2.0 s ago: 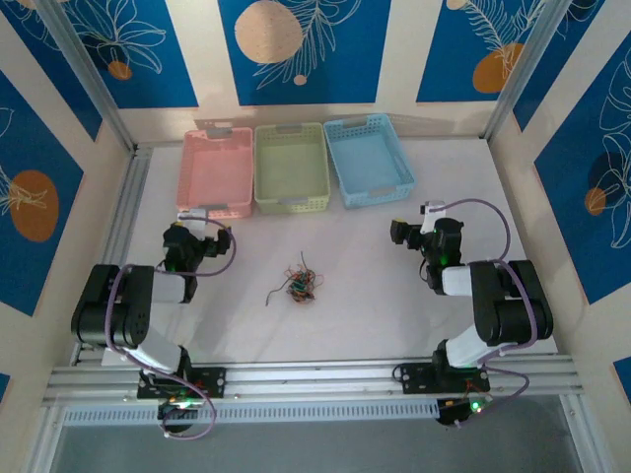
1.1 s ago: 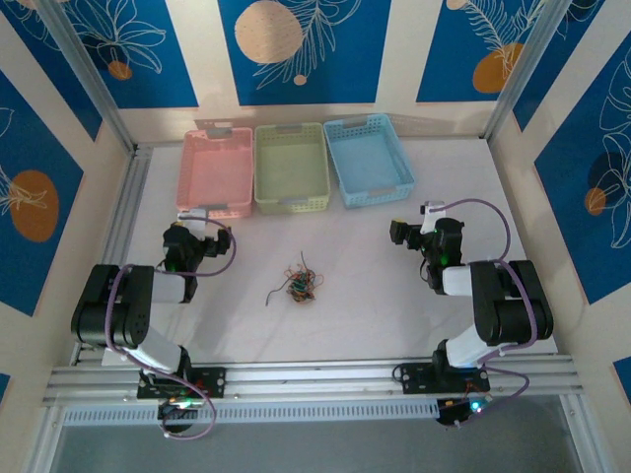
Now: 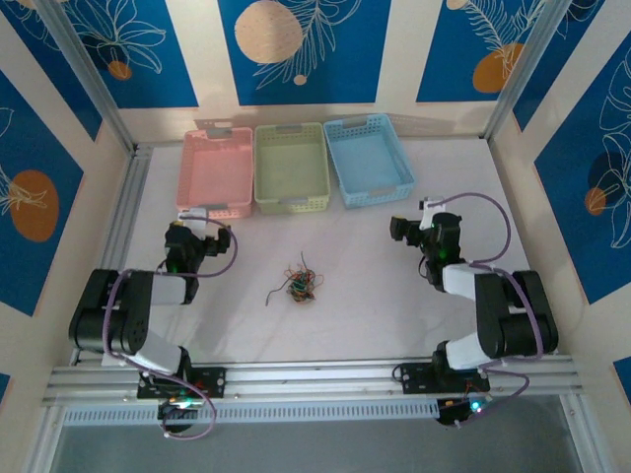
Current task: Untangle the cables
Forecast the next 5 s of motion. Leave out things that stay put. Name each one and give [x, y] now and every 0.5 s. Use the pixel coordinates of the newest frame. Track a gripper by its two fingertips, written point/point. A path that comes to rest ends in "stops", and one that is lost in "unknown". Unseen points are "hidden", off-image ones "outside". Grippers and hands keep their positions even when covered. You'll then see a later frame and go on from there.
pink plastic basket: [216, 172] [216, 172] [216, 172] [223, 174] [230, 176] stops
green plastic basket: [292, 168] [292, 168] [292, 168] [298, 167] [303, 167] stops
robot's left gripper: [190, 221]/[223, 224] [170, 197]/[205, 190] [234, 160]/[259, 155] [252, 178]/[270, 176] [269, 178]/[287, 178] [247, 172]/[273, 173] [233, 238]/[256, 242] [249, 228]/[269, 236] stops
robot's right gripper: [398, 217]/[431, 217] [417, 174]/[450, 182] [393, 190]/[422, 196] [390, 192]/[420, 198] [390, 194]/[419, 200] [362, 203]/[389, 206] [320, 262]/[339, 258] [316, 284]/[333, 276] [320, 284]/[325, 281] [315, 273]/[320, 270] [316, 275]/[326, 267]

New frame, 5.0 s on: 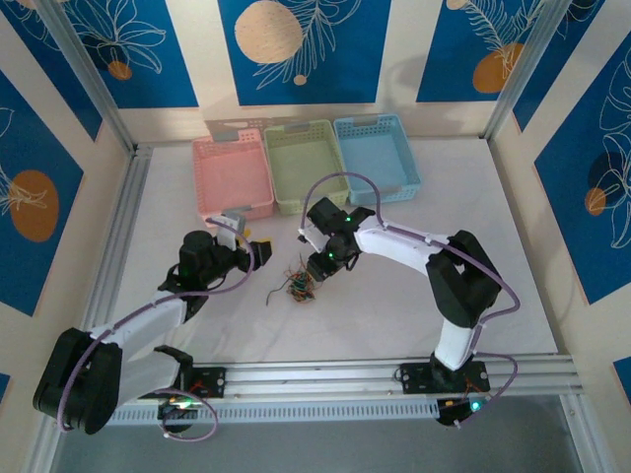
tangled multicolored cable bundle: [300, 283] [300, 283] [300, 283] [301, 284] [304, 287] [305, 281] [306, 279] [307, 279] [308, 280] [305, 273] [296, 257]
thin orange cable: [305, 281] [305, 281] [305, 281] [306, 277] [310, 268] [315, 261] [322, 258] [326, 255] [328, 254] [328, 251] [332, 243]
robot's left gripper: [251, 232]/[271, 240] [250, 232]/[270, 240] [249, 233]/[270, 240] [249, 233]/[269, 240] [251, 233]/[271, 240] [273, 231]/[291, 242] [277, 235]/[294, 252] [283, 247]/[294, 269] [280, 264]/[287, 287] [285, 268]/[286, 272] [264, 238]/[264, 238]
robot's right gripper: [316, 275]/[326, 267] [310, 269]/[321, 259] [298, 263]/[308, 256] [299, 271]/[304, 267] [305, 246]/[305, 245] [320, 232]/[321, 231] [336, 232]/[337, 232] [350, 226]/[351, 226] [350, 226]/[350, 226] [349, 228]/[349, 228] [370, 221]/[370, 222]

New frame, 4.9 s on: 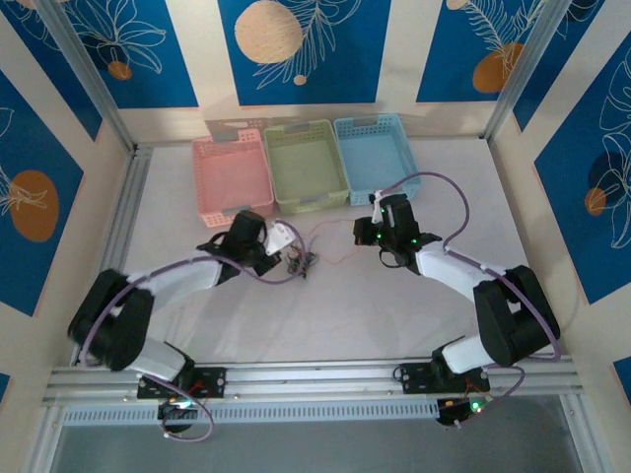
tangled multicolored cable bundle: [299, 260] [283, 245] [292, 243] [293, 246] [294, 249] [296, 255] [297, 258] [297, 258] [297, 258] [301, 255] [305, 252]
thin orange cable: [328, 244] [347, 237] [358, 244] [362, 249] [365, 253] [361, 256] [358, 257] [358, 257] [358, 257] [360, 261] [362, 265]
robot's left gripper: [277, 248]/[277, 248] [241, 231]/[242, 231] [219, 229]/[219, 229] [193, 231]/[194, 231] [169, 235]/[170, 235] [204, 226]/[205, 226] [227, 224]/[227, 224] [231, 227]/[232, 227] stops
robot's right gripper: [357, 225]/[358, 225] [410, 231]/[410, 232] [427, 242]/[428, 242] [440, 255]/[440, 256] [442, 258]/[442, 259] [427, 235]/[433, 242] [381, 218]/[396, 223] [327, 234]/[340, 231] [321, 256]/[333, 248] [323, 259]/[330, 253] [327, 256]/[327, 255]

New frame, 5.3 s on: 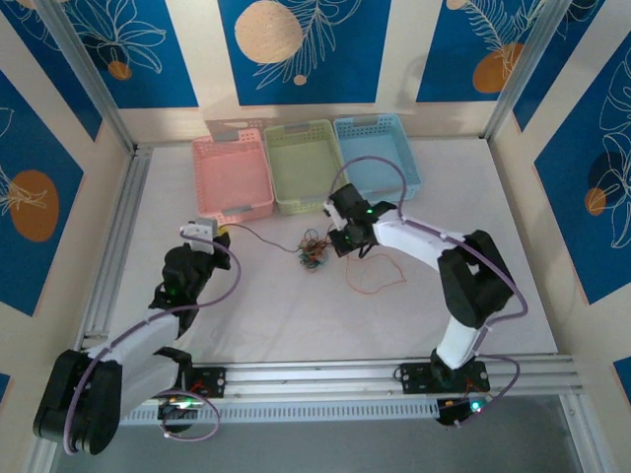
tangled multicolored cable bundle: [308, 250] [286, 257] [265, 264] [266, 265] [266, 265] [266, 265] [266, 265] [266, 265] [270, 263] [282, 252] [297, 234]
thin orange cable: [364, 267] [367, 257] [370, 246] [366, 248] [360, 248] [359, 248] [358, 247] [357, 246] [359, 245] [366, 242] [375, 240]
robot's left gripper: [225, 228]/[225, 228] [195, 228]/[196, 228] [180, 233]/[181, 233] stops
robot's right gripper: [342, 242]/[343, 241] [417, 224]/[417, 224] [444, 236]/[445, 237] [430, 226]/[443, 239] [339, 220]/[352, 220] [305, 255]/[312, 249] [296, 265]/[300, 255] [295, 267]/[298, 259] [295, 261]/[295, 261] [325, 223]/[326, 222] [349, 206]/[350, 206]

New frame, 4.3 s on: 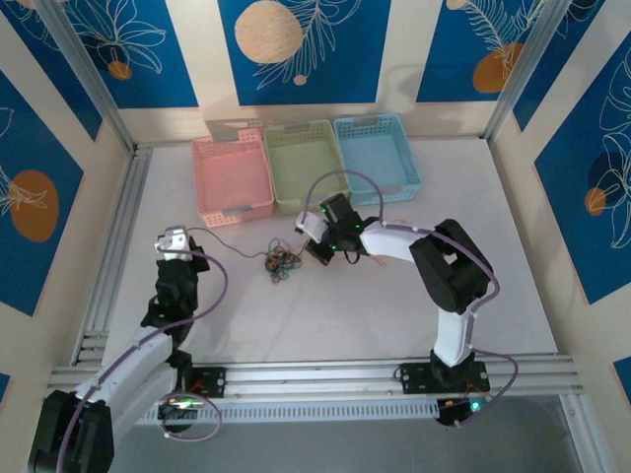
tangled multicolored cable bundle: [276, 259] [291, 241] [307, 223] [256, 235] [260, 242] stops
thin orange cable: [362, 242] [371, 240] [381, 238] [401, 235] [401, 235] [405, 241] [409, 248] [412, 253] [413, 251] [413, 242] [406, 197]
robot's right gripper: [308, 247]/[308, 247] [344, 209]/[344, 208] [372, 201]/[372, 200] [410, 203]/[411, 203] [413, 202]/[413, 203] [430, 216]/[430, 216] [420, 239]/[433, 248] [402, 230]/[422, 243] [390, 230]/[409, 241] [402, 234]/[402, 234] [415, 175]/[415, 175]

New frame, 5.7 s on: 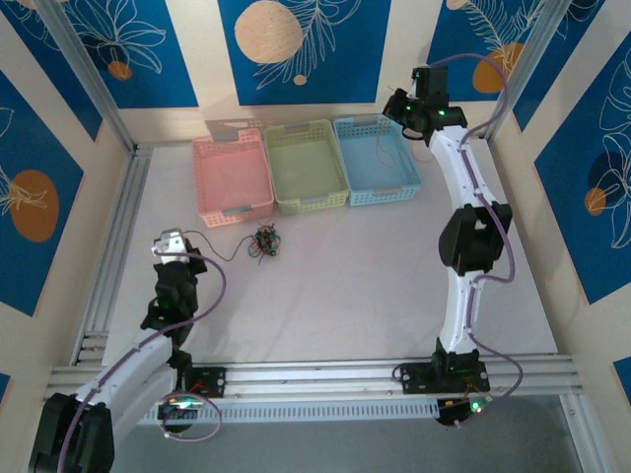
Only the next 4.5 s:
thin orange cable: [396, 133] [382, 144] [375, 149] [376, 160] [373, 162] stops
robot's left gripper: [178, 237]/[179, 237] [179, 238]/[179, 237] [179, 238]/[179, 237] [179, 238]/[179, 237] [180, 237]/[180, 237] [225, 233]/[225, 233] stops
robot's right gripper: [389, 106]/[390, 106] [374, 117]/[374, 118] [362, 115]/[362, 115] [379, 136]/[382, 138] [363, 147]/[374, 152] [327, 177]/[337, 174] [280, 231]/[286, 223] [277, 239]/[281, 233] [276, 247]/[280, 242] [276, 245]/[277, 245]

